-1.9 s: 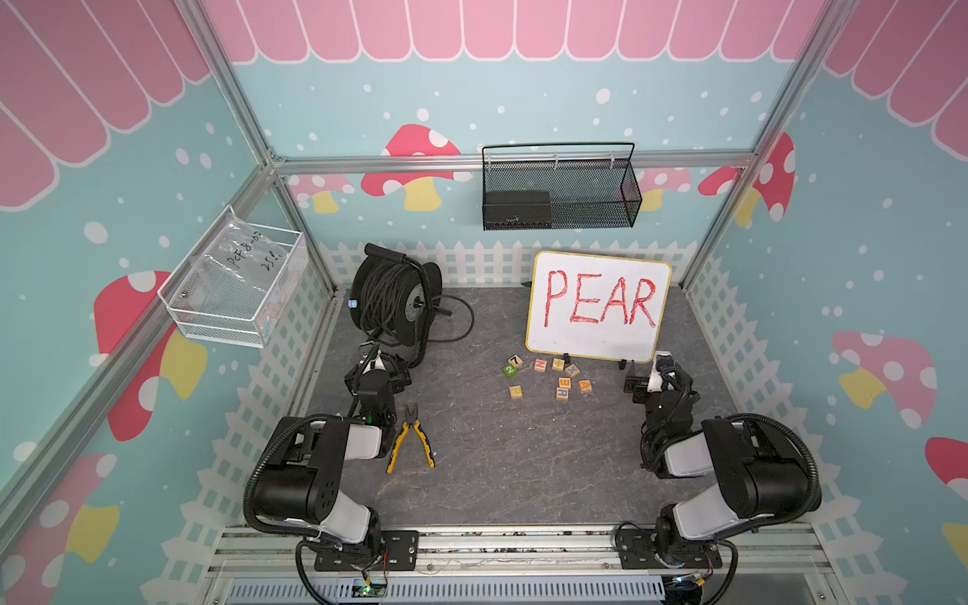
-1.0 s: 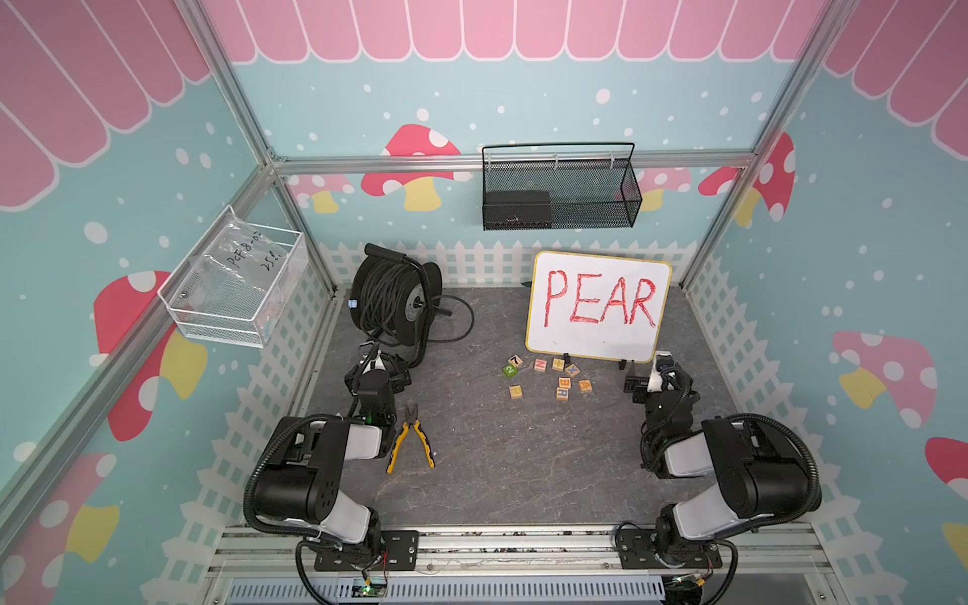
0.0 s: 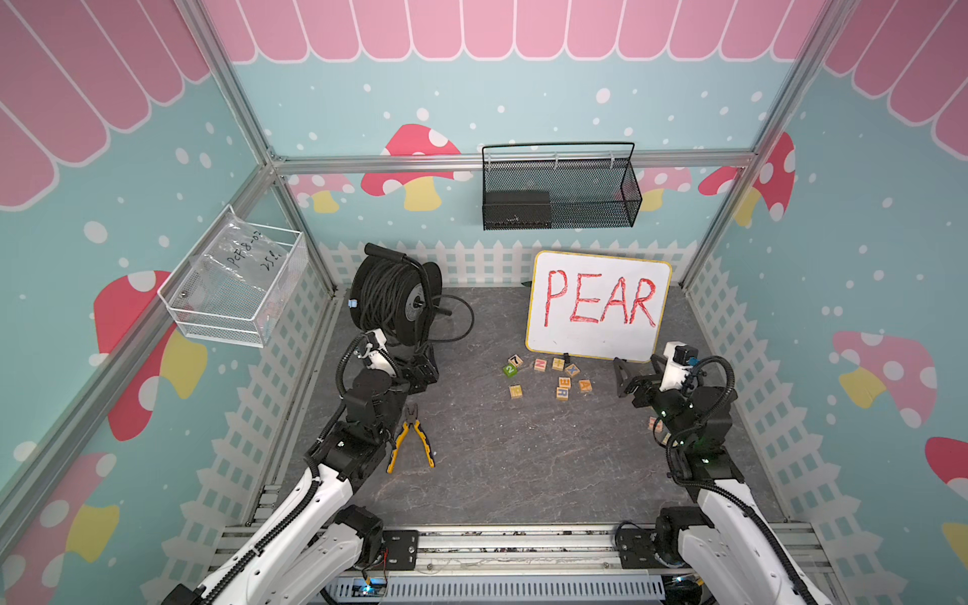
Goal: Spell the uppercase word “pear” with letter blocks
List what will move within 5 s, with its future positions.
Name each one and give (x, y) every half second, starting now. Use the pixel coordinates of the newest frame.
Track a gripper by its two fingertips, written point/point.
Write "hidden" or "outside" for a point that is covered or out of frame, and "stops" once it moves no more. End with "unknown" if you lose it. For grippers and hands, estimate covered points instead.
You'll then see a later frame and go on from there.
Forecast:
robot's left gripper: (394, 355)/(431, 345) (473, 424)/(506, 420) (520, 432)/(556, 433) (507, 427)/(543, 428) (487, 411)/(529, 416) (486, 392)/(523, 407) (516, 394)/(544, 412) (515, 382)/(542, 399) (515, 382)/(540, 397) (522, 396)/(546, 409) (522, 394)/(539, 401)
robot's right gripper: (616, 359)/(650, 357) (588, 403)/(607, 403) (556, 434)/(569, 435) (560, 429)/(565, 428) (562, 383)/(589, 388) (590, 379)/(629, 382) (586, 394)/(623, 392) (591, 401)/(628, 401) (589, 401)/(626, 403) (593, 405)/(629, 407) (595, 410)/(631, 412)

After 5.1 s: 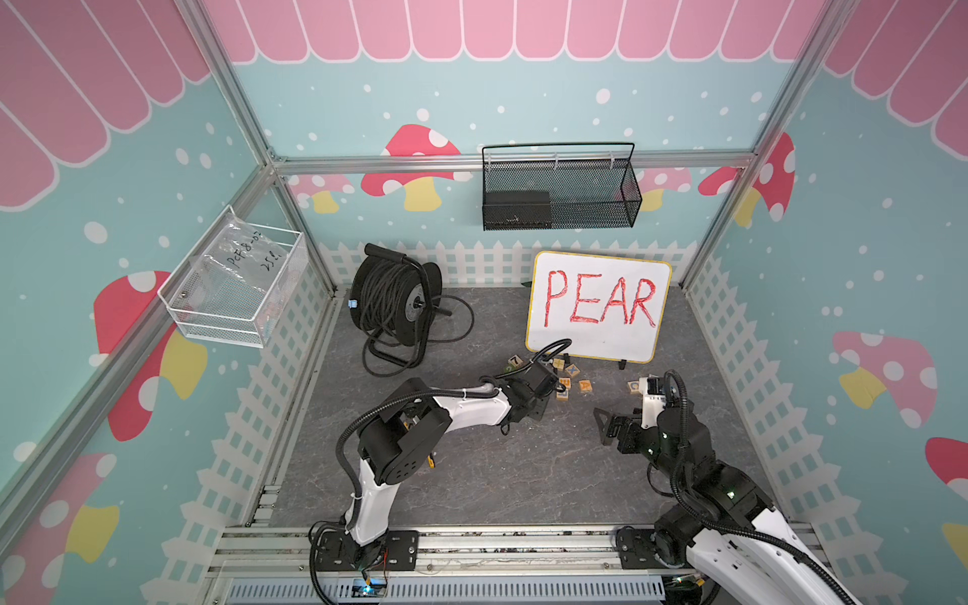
robot's left gripper: (524, 393)/(540, 400) (521, 396)/(535, 402) (505, 406)/(519, 410) (493, 416)/(514, 421) (512, 398)/(535, 411) (517, 397)/(536, 409) (510, 398)/(529, 408) (510, 404)/(522, 409) (514, 394)/(525, 397) (497, 391)/(505, 387) (502, 393)/(506, 385)
robot's right gripper: (596, 410)/(632, 412) (596, 410)/(632, 412) (594, 412)/(630, 412) (593, 412)/(628, 412) (593, 412)/(628, 412) (593, 412)/(628, 412) (593, 412)/(628, 412) (593, 412)/(628, 412) (590, 410)/(625, 408) (554, 398)/(579, 374) (522, 395)/(539, 361)

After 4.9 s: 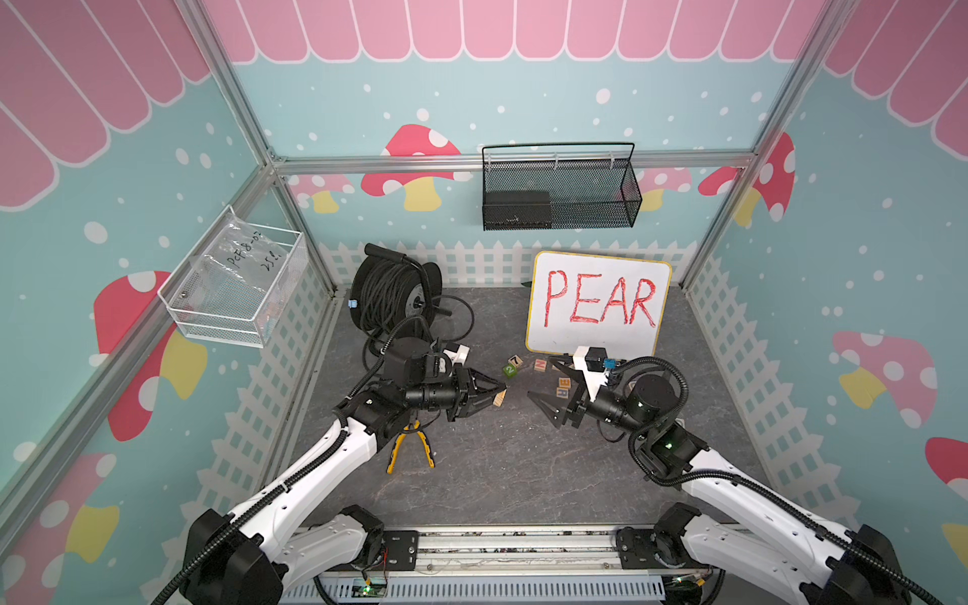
wooden block with yellow letter P: (499, 398) (501, 395) (501, 389) (501, 387) (502, 383) (497, 369) hidden hidden hidden hidden hidden
robot's left gripper: (500, 396)/(505, 388) (503, 393)/(506, 384) (503, 391)/(505, 382) (502, 390)/(505, 381) (501, 391)/(504, 378) (455, 398)/(469, 379) (407, 416)/(432, 399) (383, 418)/(412, 401) stops
robot's right gripper: (529, 392)/(547, 360) (506, 403)/(521, 371) (495, 398)/(507, 374) (495, 393)/(502, 378) (496, 389)/(502, 378) (491, 374)/(498, 363) (485, 420)/(489, 408) (493, 456)/(495, 444) (489, 465)/(491, 449) (492, 465)/(497, 444) (494, 457)/(501, 437)

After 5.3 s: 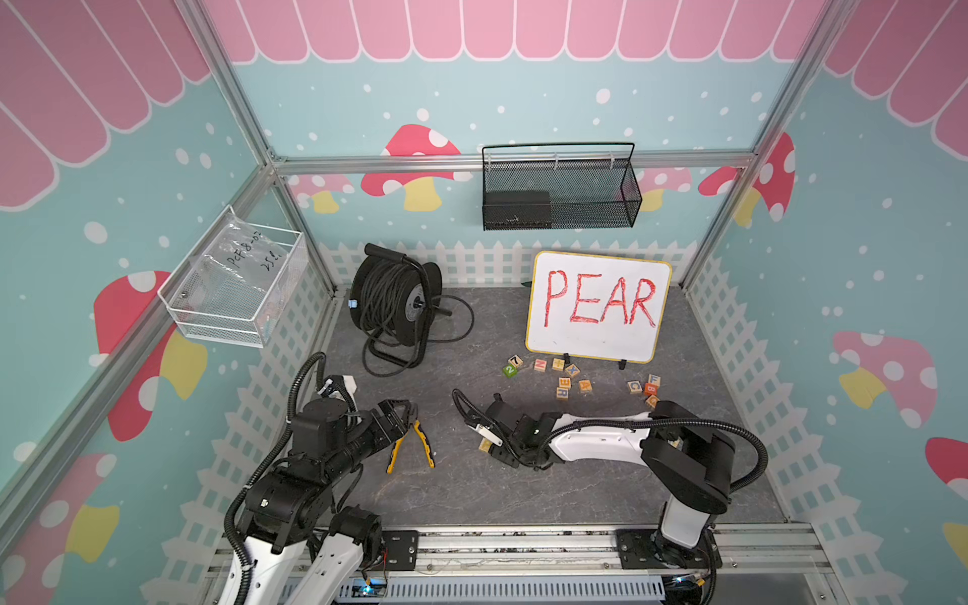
robot's left gripper: (379, 421)/(409, 404) (386, 422)/(415, 405) (397, 428)/(425, 410) (403, 424)/(430, 406) (408, 425)/(434, 407) (415, 426)/(439, 407) (421, 425)/(444, 405) (422, 420)/(446, 401) (432, 380)/(464, 367) (451, 345)/(490, 342) (451, 337)/(490, 338)
robot's right gripper: (496, 448)/(504, 429) (488, 439)/(498, 422) (494, 445)/(505, 429) (490, 447)/(502, 431) (490, 443)/(502, 427) (489, 441)/(502, 426) (487, 448)/(499, 432) (486, 432)/(505, 414) (545, 375)/(579, 368) (572, 365)/(609, 366) (558, 362)/(586, 363)

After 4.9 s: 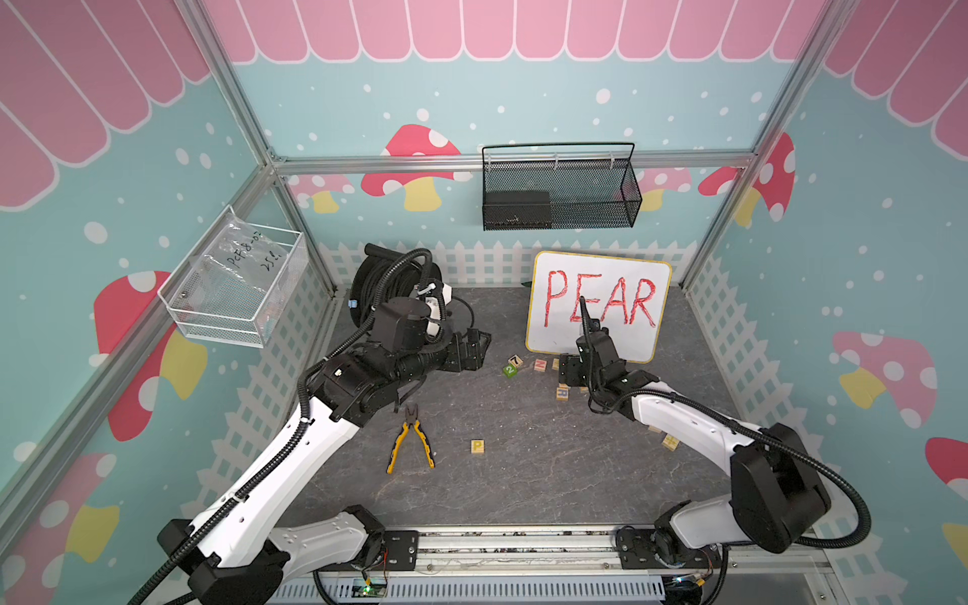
robot's left gripper: (448, 335)/(489, 338) (454, 347)/(494, 347) (451, 354)/(490, 354) (451, 359)/(487, 356) (451, 359)/(486, 356) (450, 359)/(485, 356) stops
robot's right gripper: (561, 361)/(591, 362) (552, 371)/(575, 371) (554, 379)/(573, 380) (559, 382)/(569, 382) (556, 366)/(565, 366) (520, 393)/(530, 392) (514, 428)/(524, 428) (509, 433)/(525, 432) (503, 440)/(520, 438) (492, 450)/(507, 447) (489, 433)/(510, 425)

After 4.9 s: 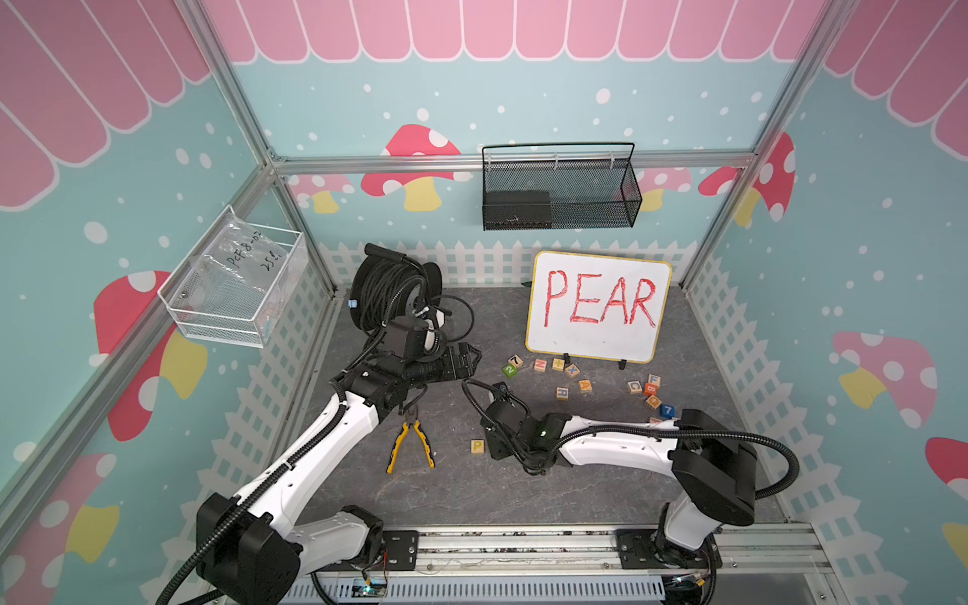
robot's right gripper: (488, 436)/(508, 429) (500, 437)/(518, 426) (501, 440)/(515, 431) (498, 442)/(511, 439) (491, 441)/(507, 440) (492, 435)/(515, 428) (491, 433)/(507, 415) (512, 432)/(528, 415) (507, 433)/(523, 416) (505, 437)/(522, 422) (507, 443)/(524, 429)

